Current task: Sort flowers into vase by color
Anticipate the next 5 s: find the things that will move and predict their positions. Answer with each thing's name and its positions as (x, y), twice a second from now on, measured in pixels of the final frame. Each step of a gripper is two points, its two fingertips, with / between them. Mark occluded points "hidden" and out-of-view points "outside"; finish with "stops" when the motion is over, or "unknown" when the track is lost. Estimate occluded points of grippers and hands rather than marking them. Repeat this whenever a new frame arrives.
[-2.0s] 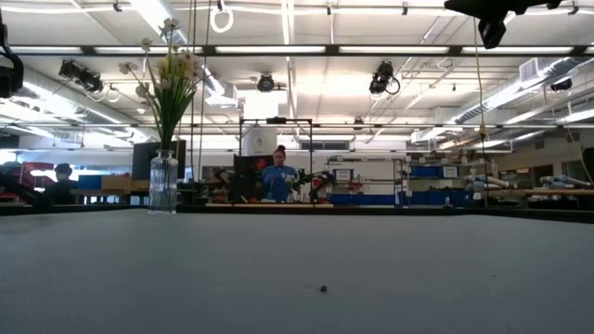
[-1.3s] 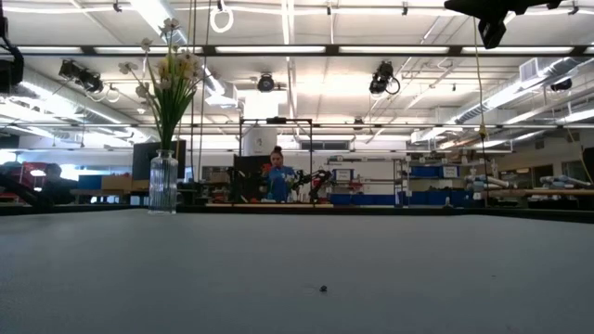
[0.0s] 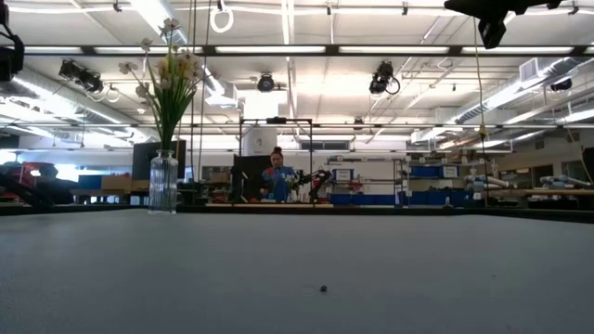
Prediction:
dark tulip with green stem: hidden hidden hidden (174, 45) (216, 104) (219, 193) (209, 211) (232, 178) (255, 146) (159, 89) (32, 27)
robot's left gripper: outside outside outside outside (269, 90)/(269, 87) (227, 172)/(241, 159) (187, 224)/(202, 219) (186, 238)/(194, 237) (222, 212)/(223, 212) outside outside

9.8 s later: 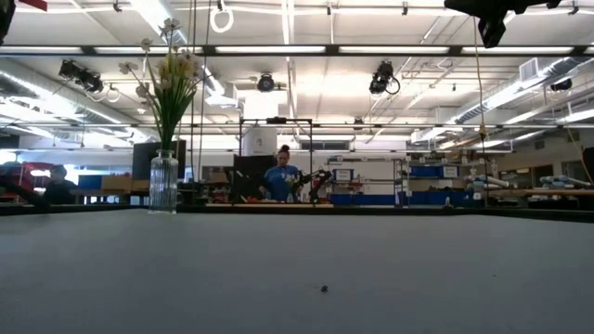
dark tulip with green stem: hidden hidden hidden hidden hidden hidden (254, 50) (244, 217) stops
robot's left gripper: outside outside outside outside outside outside outside (227, 7)/outside (250, 106)/(236, 98) (272, 181)/(244, 191) (280, 216)/(262, 223)

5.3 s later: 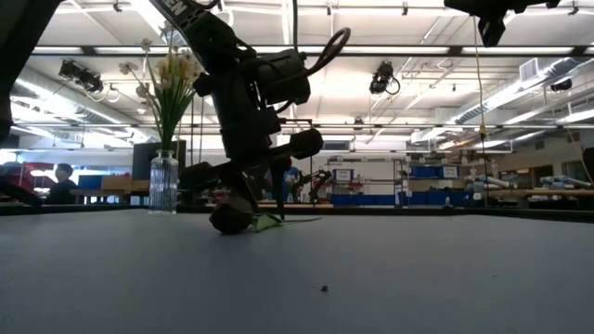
dark tulip with green stem: (248, 219) (301, 189) (310, 200) (306, 220) (306, 219) (299, 71) hidden hidden hidden hidden hidden
robot's left gripper: (277, 237)/(258, 242) (262, 222)/(259, 223) (266, 210)/(258, 211) (244, 231)/(227, 232) (243, 237)/(242, 237) (279, 85)/(279, 84) outside outside outside outside outside

